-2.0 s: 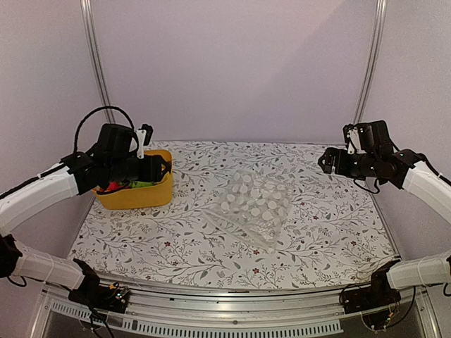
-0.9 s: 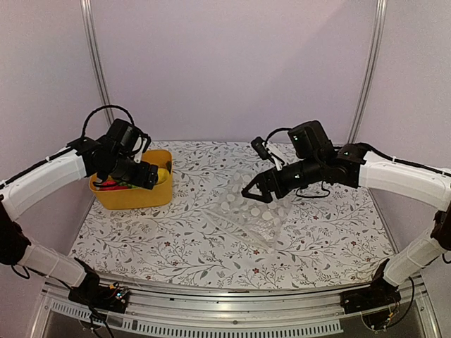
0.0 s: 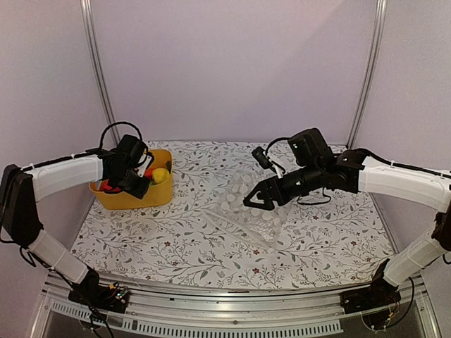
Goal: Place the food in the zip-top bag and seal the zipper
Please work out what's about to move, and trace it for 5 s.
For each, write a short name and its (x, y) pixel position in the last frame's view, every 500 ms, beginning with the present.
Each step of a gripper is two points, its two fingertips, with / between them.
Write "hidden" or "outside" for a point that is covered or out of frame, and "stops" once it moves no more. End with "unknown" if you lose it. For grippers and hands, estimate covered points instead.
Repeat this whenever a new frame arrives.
yellow basket: (133, 183) (125, 202) (146, 199) (147, 199) (147, 199) (153, 198) (166, 195) (163, 210) (162, 209) (162, 208) (168, 204)
clear dotted zip-top bag: (252, 209) (252, 209) (252, 209) (252, 209) (252, 209) (252, 209) (252, 209) (252, 209) (252, 209) (255, 205) (267, 189)
green apple: hidden (140, 193) (163, 190) (163, 190) (163, 190) (169, 189) (181, 185) (181, 200) (179, 200) (179, 199) (183, 195)
red tomato: hidden (136, 211) (160, 209) (160, 209) (160, 209) (168, 208) (185, 205) (183, 222) (182, 221) (183, 220) (188, 216)
red apple: (109, 187) (119, 222) (143, 221) (143, 221) (143, 221) (152, 220) (173, 218) (167, 236) (167, 235) (167, 234) (173, 229)
robot's left gripper: (136, 188)/(146, 192) (158, 181)/(158, 181) (182, 156)/(197, 154) (104, 174)/(127, 170) (112, 190)/(124, 188) (120, 188)/(122, 188) (134, 190)/(134, 190) (130, 205)/(130, 205) (128, 204)/(128, 204) (129, 203)/(129, 203) (135, 200)/(136, 200)
robot's right gripper: (245, 203)/(258, 197) (249, 209)/(261, 203) (249, 208)/(261, 202) (243, 203)/(256, 198) (237, 202)/(251, 197) (244, 208)/(258, 203) (248, 224)/(263, 216) (239, 224)/(254, 215) (234, 228)/(248, 218) (243, 223)/(254, 213) (265, 192)/(265, 191)

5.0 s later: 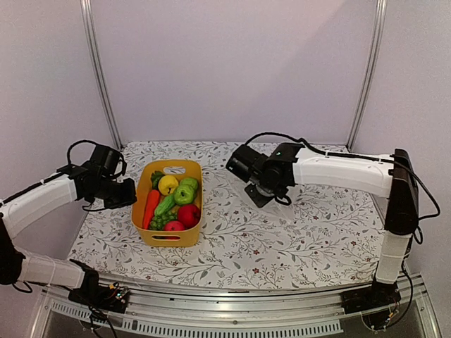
yellow basket: (168, 204) (180, 199) stops
clear dotted zip-top bag: (268, 188) (286, 170) (272, 166) (266, 171) (265, 170) (264, 172) (261, 175) (261, 177) (272, 177) (277, 179) (280, 180)
green apple: (184, 194) (195, 189) stops
red tomato: (188, 215) (199, 209) stops
red apple: (174, 229) (186, 223) stops
robot's left gripper: (136, 200)/(137, 200) (147, 190)/(158, 186) (149, 145)/(167, 141) (198, 150)/(218, 149) (230, 152)/(248, 149) (240, 163)/(240, 163) (245, 160)/(245, 160) (229, 159)/(244, 158) (166, 143)/(188, 142) (164, 172)/(189, 170) (177, 185)/(201, 182)
robot's right gripper: (268, 188)/(268, 188) (295, 167)/(295, 167) (283, 164)/(283, 164) (274, 167)/(274, 167) (270, 166)/(270, 166) (272, 165)/(272, 165) (264, 169)/(275, 167) (270, 168)/(270, 168) (294, 162)/(294, 162) (307, 155)/(307, 155) (282, 176)/(282, 176)

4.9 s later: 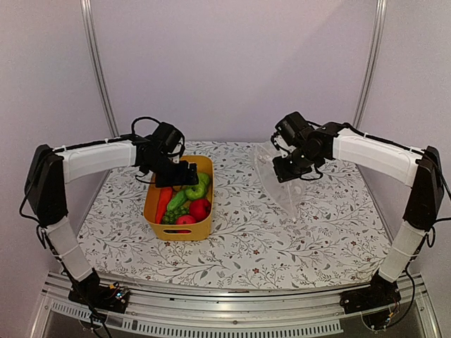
clear dotted zip-top bag: (280, 180) (281, 183) (281, 185) (281, 184) (272, 177) (273, 179) (270, 178) (270, 173) (266, 170) (263, 167) (263, 165)
green apple: (195, 189) (195, 190) (193, 186) (203, 149) (252, 143) (257, 160) (255, 159) (281, 194) (271, 197) (265, 196) (263, 195)
robot's left gripper: (174, 184)/(198, 182) (184, 189)/(207, 187) (183, 189)/(201, 187) (194, 149)/(212, 147) (242, 147)/(256, 148) (246, 165)/(262, 165) (245, 156)/(267, 157) (231, 133)/(256, 133) (235, 158)/(255, 157) (247, 159)/(255, 157) (254, 157)/(255, 157)
robot's right gripper: (282, 175)/(282, 174) (282, 181)/(282, 181) (281, 182)/(281, 182) (279, 179)/(279, 179) (270, 168)/(270, 168) (270, 170)/(270, 170) (269, 168)/(269, 168) (270, 165)/(270, 165) (269, 164)/(269, 164) (270, 154)/(270, 154) (274, 151)/(277, 151)

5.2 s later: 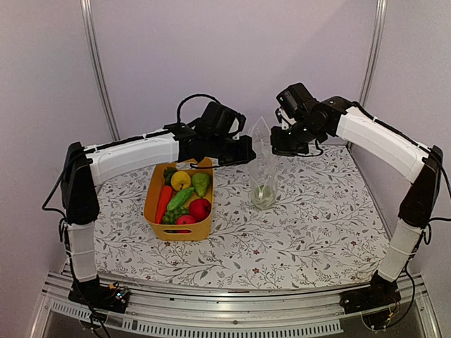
clear dotted zip-top bag: (264, 165) (276, 163) (300, 160) (291, 183) (285, 191) (284, 191) (284, 191) (284, 191) (280, 186) (270, 175) (265, 174)
green apple: (264, 195) (282, 190) (314, 182) (312, 195) (307, 201) (306, 201) (306, 201) (305, 201) (299, 201) (280, 200) (272, 200)
red tomato: (199, 209) (199, 209) (199, 209) (199, 209) (199, 209) (200, 210) (200, 208) (197, 200) (202, 163) (239, 141) (250, 155)
robot's left gripper: (254, 157)/(255, 157) (243, 153)/(260, 152) (197, 153)/(223, 153) (175, 201)/(200, 201) (183, 207)/(205, 205) (188, 205)/(207, 203) (193, 204)/(205, 202) (189, 193)/(201, 191) (192, 154)/(204, 151) (230, 135)/(241, 134) (239, 147)/(251, 146)
robot's right gripper: (275, 151)/(277, 151) (279, 151)/(279, 151) (306, 134)/(306, 134) (281, 180)/(281, 180) (275, 182)/(275, 182) (275, 181)/(275, 181) (275, 180)/(275, 180) (275, 180)/(275, 180) (273, 174)/(274, 174) (269, 162)/(269, 162) (265, 162)/(266, 162)

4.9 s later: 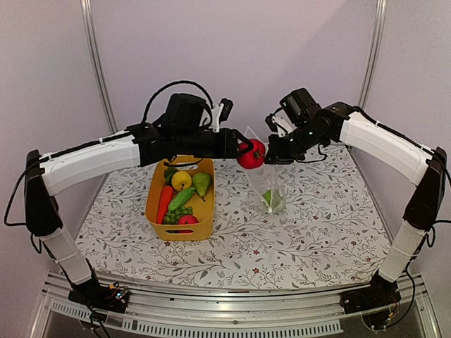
clear dotted zip-top bag: (266, 174) (257, 177) (256, 175) (258, 175) (259, 174) (255, 165) (269, 165) (295, 174) (276, 194) (273, 197) (272, 197)
green apple: (273, 199) (266, 208) (263, 210) (263, 211) (261, 210) (247, 201) (269, 196) (319, 197) (299, 219) stops
red tomato: (251, 154) (247, 162) (257, 175) (262, 189) (260, 189) (249, 180) (268, 176) (309, 178) (282, 202) stops
robot's left gripper: (240, 147)/(252, 147) (237, 156)/(250, 155) (235, 137)/(259, 136) (224, 151)/(240, 150) (238, 164)/(246, 163) (245, 145)/(245, 145) (267, 126)/(267, 126) (229, 161)/(250, 162) (178, 186)/(198, 187) (170, 213)/(193, 215) (177, 226)/(200, 228)
robot's right gripper: (266, 162)/(266, 162) (262, 159)/(262, 159) (269, 157)/(269, 157) (269, 159)/(269, 159) (268, 160)/(268, 160) (276, 147)/(276, 147) (300, 138)/(300, 138) (291, 157)/(291, 157) (274, 176)/(274, 176) (270, 177)/(270, 177) (269, 179)/(269, 179)

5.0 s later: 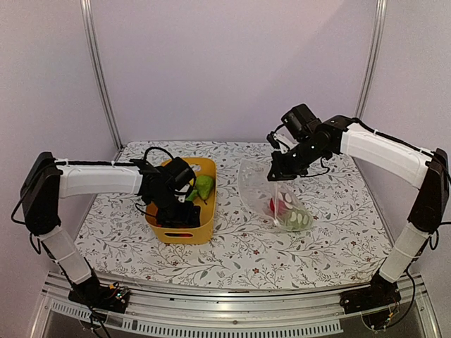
clear dotted zip-top bag: (273, 197) (269, 192) (266, 187) (265, 187) (265, 188) (263, 188) (261, 188) (260, 187) (260, 185) (263, 182) (270, 174)
green apple: (298, 220) (295, 218) (288, 216) (285, 216) (283, 215) (281, 215) (278, 215) (278, 215) (278, 214) (279, 211) (281, 205)
red tomato: (280, 204) (280, 201) (273, 199) (271, 198) (269, 197) (267, 197) (265, 197) (265, 199) (266, 201) (267, 200) (270, 194)
red apple: (187, 227) (193, 210) (199, 162) (242, 149) (261, 157) (262, 171) (259, 176) (260, 183) (262, 191) (264, 193) (267, 186)
robot's left gripper: (176, 226)/(199, 228) (185, 205)/(203, 207) (190, 157)/(208, 158) (232, 132)/(250, 134) (250, 150)/(267, 157) (255, 168)/(271, 176) (245, 171)/(263, 176) (241, 153)/(268, 157) (217, 154)/(237, 153) (234, 175)/(236, 175) (250, 163)/(250, 163)
robot's right gripper: (269, 179)/(269, 179) (270, 170)/(270, 170) (271, 167)/(271, 167) (270, 165)/(270, 165) (270, 165)/(270, 165) (269, 163)/(269, 163) (268, 162)/(268, 162) (269, 158)/(270, 158) (269, 159)/(269, 159) (268, 162)/(272, 163) (280, 169)/(280, 169)

